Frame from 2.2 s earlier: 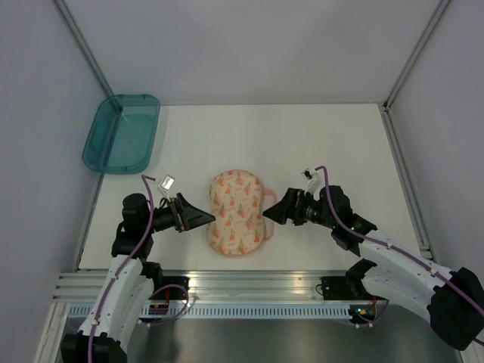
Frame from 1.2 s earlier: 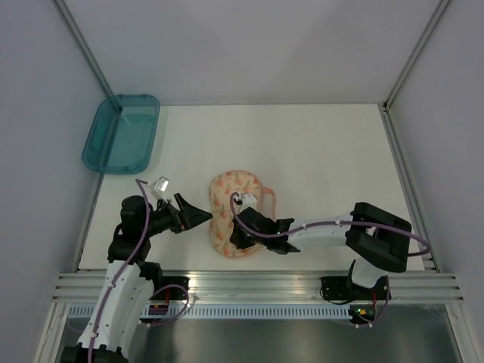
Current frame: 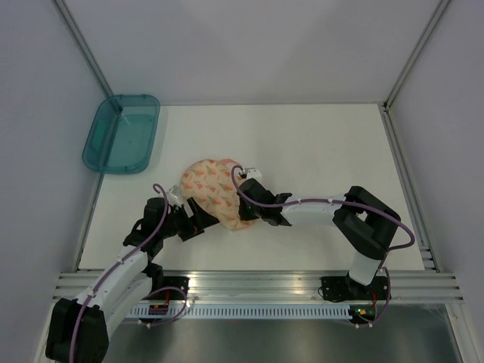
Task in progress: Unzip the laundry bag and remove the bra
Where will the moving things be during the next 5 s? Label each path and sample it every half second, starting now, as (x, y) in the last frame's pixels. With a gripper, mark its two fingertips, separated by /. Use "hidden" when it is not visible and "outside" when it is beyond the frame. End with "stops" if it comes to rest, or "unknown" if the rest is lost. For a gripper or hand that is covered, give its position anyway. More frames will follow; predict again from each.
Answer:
pink patterned laundry bag: (218, 194) (219, 195) (219, 196) (223, 192) (229, 189) (232, 189) (234, 189) (235, 191) (239, 194) (259, 188) (265, 187)
robot's left gripper: (204, 229)/(217, 220) (207, 220)/(221, 211) (216, 215)/(218, 214) (221, 212)/(221, 212) (231, 195)/(231, 195) (233, 200)/(233, 200) (234, 205)/(234, 205) (237, 207)/(237, 207) (235, 213)/(235, 213) (242, 196)/(242, 195) (231, 218)/(245, 208)
robot's right gripper: (240, 212)/(240, 212) (238, 215)/(238, 215) (239, 215)/(239, 215) (239, 205)/(251, 200) (243, 240)/(255, 233) (242, 227)/(254, 223) (247, 217)/(251, 217) (256, 218)/(256, 218) (277, 223)/(277, 223) (276, 223)/(276, 223) (262, 229)/(262, 229)

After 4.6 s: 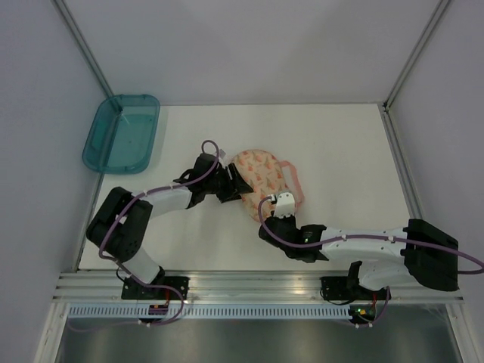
pink patterned laundry bag: (266, 186) (265, 187) (263, 190) (262, 189) (267, 182) (272, 183) (274, 197) (277, 212) (275, 211) (265, 199) (262, 187)
robot's left gripper: (241, 196)/(252, 190) (230, 223)/(244, 211) (244, 217)/(244, 217) (244, 215)/(244, 215) (245, 203)/(245, 203) (241, 198)/(255, 190) (227, 221)/(241, 209) (238, 213)/(238, 213) (236, 206)/(236, 206) (223, 193)/(223, 193) (230, 165)/(231, 165)
robot's right gripper: (275, 226)/(275, 226) (255, 228)/(255, 228) (243, 231)/(243, 231) (260, 230)/(260, 230) (281, 218)/(281, 218) (273, 220)/(273, 220) (243, 229)/(243, 229) (233, 234)/(233, 234) (252, 232)/(252, 232) (279, 228)/(279, 228) (274, 225)/(274, 225)

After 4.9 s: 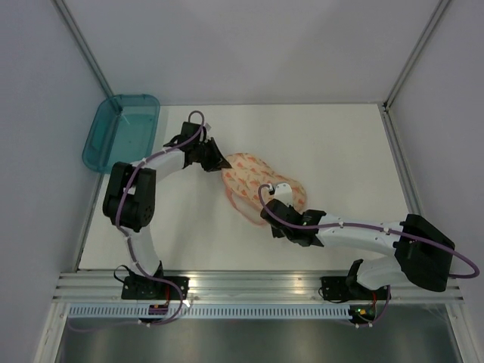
pink patterned laundry bag: (262, 187) (260, 192) (257, 196) (255, 197) (255, 192) (253, 184) (248, 180) (251, 182) (257, 188) stops
robot's left gripper: (229, 167)/(229, 167) (224, 162)/(239, 153) (226, 219)/(240, 207) (244, 213)/(244, 213) (239, 203)/(239, 203) (238, 197)/(238, 197) (238, 200)/(238, 200) (235, 204)/(242, 201) (222, 205)/(236, 199) (202, 211)/(217, 202) (200, 218)/(215, 208)
robot's right gripper: (276, 225)/(276, 225) (260, 238)/(260, 238) (238, 234)/(238, 234) (237, 234)/(237, 234) (254, 238)/(254, 238) (278, 224)/(278, 224) (287, 206)/(287, 206) (292, 207)/(307, 206) (260, 212)/(278, 206) (233, 204)/(249, 198) (226, 200)/(233, 197)

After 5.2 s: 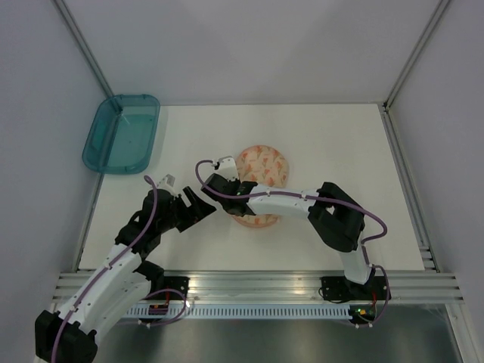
pink patterned laundry bag: (259, 186) (270, 188) (292, 191) (300, 193) stops
white bra: hidden hidden (302, 188) (306, 189) (295, 194) (295, 194) (295, 194) (297, 193) (298, 191) stops
robot's left gripper: (200, 218)/(214, 208) (206, 216)/(220, 206) (215, 213)/(229, 204) (222, 206)/(236, 198) (222, 206)/(236, 198) (241, 202)/(252, 197) (270, 200)/(282, 193) (270, 201)/(284, 194) (282, 201)/(296, 194) (291, 204)/(304, 197) (298, 200)/(298, 200)
robot's right gripper: (233, 196)/(233, 196) (264, 189)/(264, 189) (336, 188)/(336, 188) (339, 191)/(355, 202) (312, 190)/(331, 198) (303, 195)/(323, 201) (321, 194)/(321, 195) (317, 207)/(317, 207) (315, 206)/(315, 206) stops

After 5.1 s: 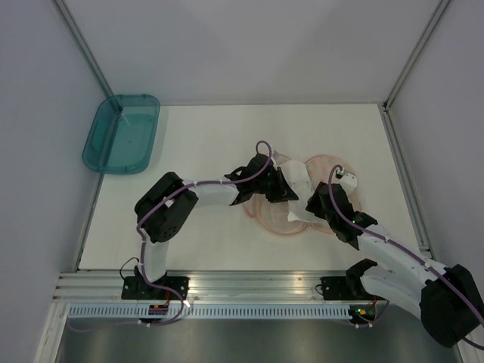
pink patterned laundry bag: (302, 194) (302, 194) (302, 194) (302, 194) (302, 194) (302, 194) (302, 194) (302, 194) (302, 194) (290, 191) (276, 192)
white bra: (301, 191) (242, 141) (168, 102) (140, 120) (131, 129) (130, 140) stops
robot's left gripper: (297, 197)/(297, 197) (242, 138)/(242, 138) (159, 92)/(159, 92) (135, 119)/(135, 119) (122, 126)/(122, 126) (136, 156)/(146, 137) (167, 141)/(177, 122) (211, 176)/(226, 163) (216, 203)/(230, 195) (214, 208)/(228, 200) (211, 210)/(225, 201)
robot's right gripper: (309, 200)/(321, 205) (309, 187)/(326, 193) (304, 196)/(321, 200) (303, 199)/(321, 203) (302, 201)/(319, 204) (301, 201)/(320, 204) (310, 199)/(330, 207) (339, 199)/(356, 215) (344, 221)/(349, 229) (341, 203)/(341, 203) (270, 197)/(270, 197)

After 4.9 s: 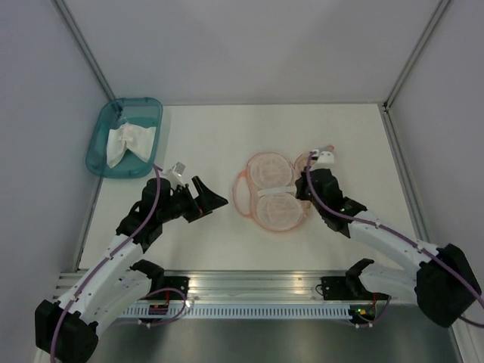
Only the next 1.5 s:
pink patterned laundry bag: (281, 191) (260, 198) stops
robot's left gripper: (212, 209)/(226, 201) (207, 215)/(222, 206) stops
robot's right gripper: (296, 182)/(296, 182) (242, 232)/(253, 218) (238, 218)/(255, 205) (264, 221)/(284, 222)

